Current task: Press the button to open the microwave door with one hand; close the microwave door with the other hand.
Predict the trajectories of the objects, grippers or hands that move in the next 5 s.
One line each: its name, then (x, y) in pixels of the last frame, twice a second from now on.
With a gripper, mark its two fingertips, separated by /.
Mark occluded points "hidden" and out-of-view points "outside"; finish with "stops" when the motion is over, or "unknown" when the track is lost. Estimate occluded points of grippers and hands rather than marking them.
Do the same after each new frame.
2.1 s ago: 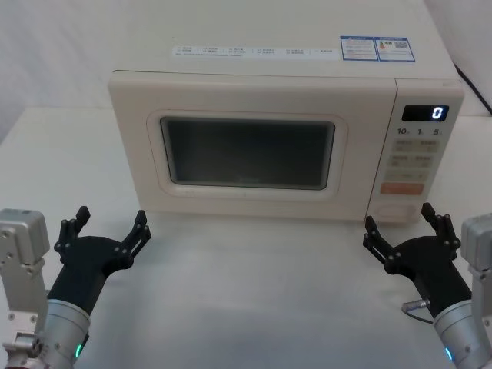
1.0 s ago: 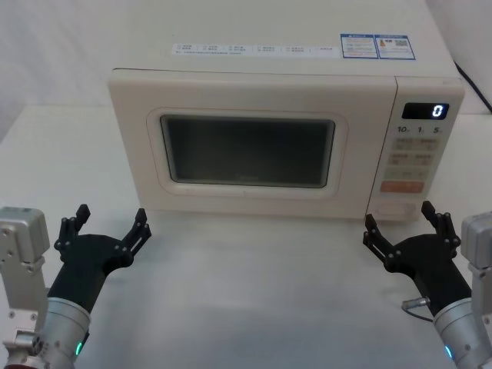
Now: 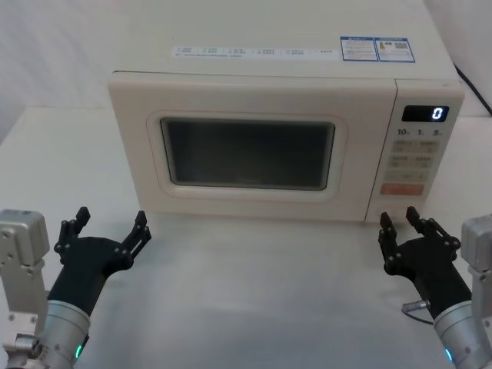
right gripper: (384, 214)/(411, 208) (395, 217)/(412, 213) (405, 219)/(413, 218) (408, 218)/(414, 217) (410, 215)/(415, 214) (409, 213)/(415, 211) (403, 211)/(409, 210) (400, 210)/(405, 210) (401, 208)/(407, 208) (399, 207)/(405, 206) (397, 204)/(403, 204)

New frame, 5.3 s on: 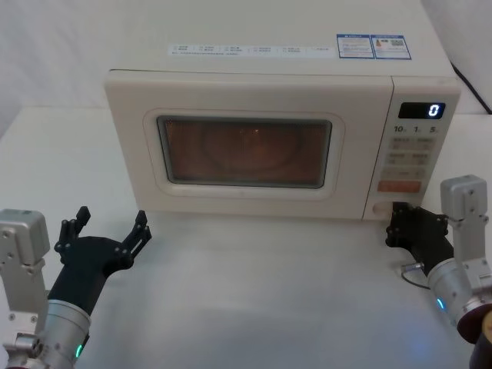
cream microwave door: (248, 145) (251, 143) (257, 142) (258, 143) (254, 148) (254, 148) (254, 169) (206, 217) (158, 233) (153, 234) (154, 234)
cream microwave oven: (280, 107) (283, 105) (289, 104) (290, 105) stops
right gripper: (395, 203)/(401, 202) (397, 200)/(403, 199) (403, 199)/(409, 198) (403, 198)/(409, 198) (400, 202)/(406, 201) (398, 202)/(404, 201) (398, 201)/(404, 200) (401, 201)/(407, 200) (390, 218)/(395, 217) (392, 216)/(397, 216) (433, 204)/(439, 203)

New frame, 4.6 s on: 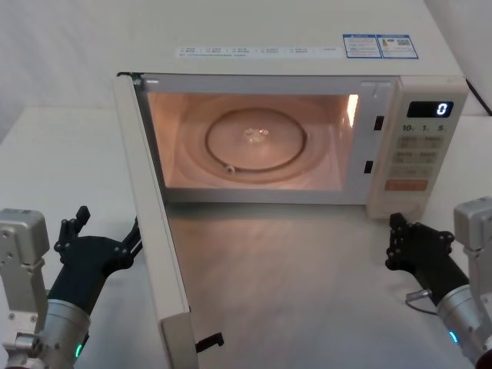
left gripper: (85, 208)/(141, 212) (85, 206)/(141, 210) (85, 206)/(141, 210) (85, 208)/(141, 212) (85, 209)/(141, 213) (85, 209)/(141, 213) (85, 209)/(141, 213) (85, 208)/(141, 212) (85, 208)/(141, 212) (88, 208)/(138, 211) (99, 207)/(127, 209)
right gripper: (393, 215)/(398, 214) (444, 201)/(449, 201) (460, 202)/(468, 201) (452, 203)/(472, 199) (441, 206)/(482, 197) (433, 208)/(490, 196) stops

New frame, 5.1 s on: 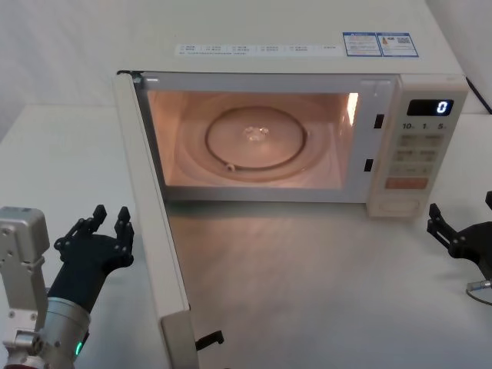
cream microwave door: (154, 234) (154, 234) (154, 234) (154, 234) (154, 234) (154, 234) (154, 234) (169, 230) (198, 221) (217, 213) (229, 205)
left gripper: (101, 207)/(124, 208) (108, 210)/(115, 210) (102, 211)/(108, 211) (82, 209)/(88, 211) (53, 204)/(60, 207) (45, 204)/(53, 210) (105, 217)/(113, 225) (150, 213)/(157, 223) (188, 203)/(195, 212) (203, 181)/(210, 188) (220, 173)/(227, 178)

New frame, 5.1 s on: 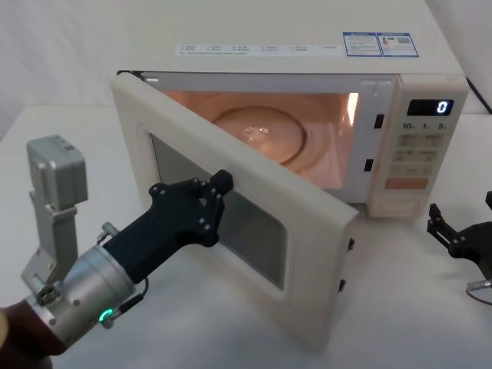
cream microwave door: (231, 203) (241, 193) (248, 182) (254, 171) (256, 164) (257, 154) (255, 149) (254, 145) stops
left gripper: (224, 171)/(231, 177) (244, 158)/(251, 162) (260, 144)/(267, 149) (274, 132)/(281, 137) (280, 125)/(286, 129) (283, 112)/(289, 116) (281, 105)/(287, 109) (277, 100)/(284, 103) (277, 99)/(284, 102) (260, 105)/(267, 108) (202, 119)/(209, 122)

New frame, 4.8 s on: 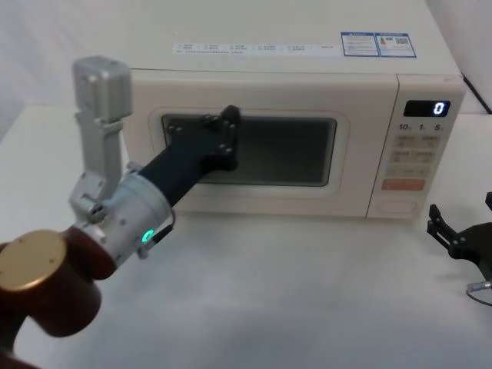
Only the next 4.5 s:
left gripper: (231, 107)/(238, 110) (158, 138)/(165, 140) (116, 173)/(123, 175) (93, 191)/(108, 193) (81, 193)/(118, 196) (74, 192)/(125, 198) stops

